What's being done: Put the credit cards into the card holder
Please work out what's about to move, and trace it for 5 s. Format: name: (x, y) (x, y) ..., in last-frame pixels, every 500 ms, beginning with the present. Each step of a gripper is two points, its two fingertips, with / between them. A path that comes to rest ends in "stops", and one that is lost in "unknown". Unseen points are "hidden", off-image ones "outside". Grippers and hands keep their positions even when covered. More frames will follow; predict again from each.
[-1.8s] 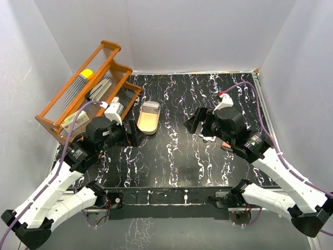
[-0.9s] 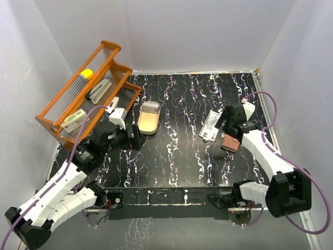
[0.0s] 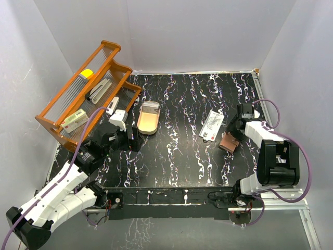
brown leather card holder: (229, 143) (221, 148) (197, 155) (179, 160) (178, 160) (178, 160) (178, 157) (177, 156) (174, 152) (169, 149) (167, 149)
robot's left gripper: (126, 136)/(143, 139) (125, 136)/(143, 139) (124, 137)/(142, 140) (119, 136)/(138, 139) (118, 136)/(137, 138) (118, 136)/(137, 138) (118, 137)/(137, 138) (128, 143)/(144, 143) (139, 148)/(153, 147) (143, 152)/(156, 149) (145, 156)/(157, 153)
robot's right gripper: (228, 133)/(236, 139) (221, 141)/(228, 146) (200, 150)/(208, 153) (178, 157)/(185, 156) (177, 151)/(185, 152) (180, 158)/(188, 159) (185, 155)/(186, 155) (184, 152)/(185, 152) (175, 145)/(177, 144) (171, 144)/(173, 144) (170, 144)/(171, 143)

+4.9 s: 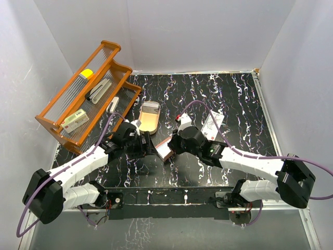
brown leather card holder: (166, 149) (170, 149) (173, 149) (172, 149) (170, 150) (162, 153) (158, 155) (160, 156) (162, 158) (164, 159) (165, 159)
robot's left gripper: (145, 156)/(157, 152) (146, 157)/(159, 154) (153, 152)/(165, 150) (158, 149)/(166, 149) (159, 151)/(160, 151) (148, 154)/(149, 154) (148, 156)/(149, 156) (149, 158)/(152, 157) (149, 157)/(151, 156) (152, 160)/(153, 160) (152, 161)/(157, 159)
robot's right gripper: (168, 144)/(170, 144) (184, 143)/(185, 143) (185, 148)/(186, 148) (185, 148)/(186, 148) (183, 149)/(186, 148) (167, 147)/(174, 147) (162, 154)/(165, 154) (164, 159)/(167, 159) (165, 159)/(167, 159) (160, 156)/(162, 156) (160, 157)/(162, 157)

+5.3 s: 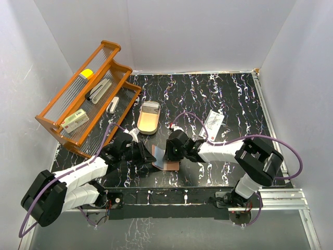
robot's right gripper: (163, 159)/(165, 159) (163, 159)/(165, 159) (163, 159)/(165, 159) (163, 158)/(167, 158) (156, 152)/(166, 152) (171, 153)/(177, 153) (173, 149)/(179, 149) (161, 154)/(167, 154) (160, 159)/(166, 159) (161, 158)/(168, 157) (152, 124)/(164, 120)

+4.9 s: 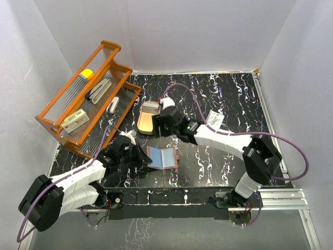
robot's right gripper: (154, 132)/(165, 129) (149, 116)/(161, 107) (147, 113)/(155, 101) (152, 112)/(158, 102) (153, 108)/(157, 101) (154, 107)/(157, 102) (154, 107)/(157, 102) (154, 107)/(157, 102) (154, 105)/(156, 101) (150, 104)/(151, 103) (152, 112)/(153, 112)

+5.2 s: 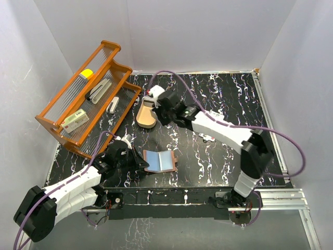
grey credit card: (155, 115) (163, 140) (164, 148) (165, 155) (165, 155) (162, 153) (161, 155) (161, 156) (160, 157) (158, 158) (157, 159)
robot's right gripper: (158, 119)/(159, 118) (165, 141)/(166, 140) (166, 152)/(167, 152) (170, 157)/(171, 157) (170, 156)/(171, 157) (165, 155)/(166, 155) (166, 158)/(166, 158) (163, 159)/(164, 160) (159, 163)/(160, 163) (157, 161)/(162, 162) (157, 160)/(164, 160)

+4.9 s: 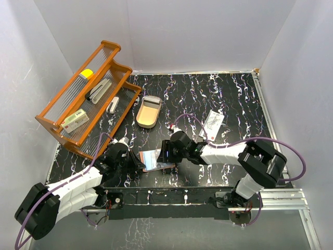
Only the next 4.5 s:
grey credit card: (158, 158) (154, 159) (152, 160) stops
robot's right gripper: (158, 160)/(166, 160) (153, 161)/(158, 161) (152, 161)/(156, 159) (151, 159)/(156, 157) (143, 122)/(150, 119) (146, 103)/(156, 96) (152, 106)/(160, 96) (153, 106)/(160, 96) (155, 101)/(161, 94) (157, 99)/(160, 95)

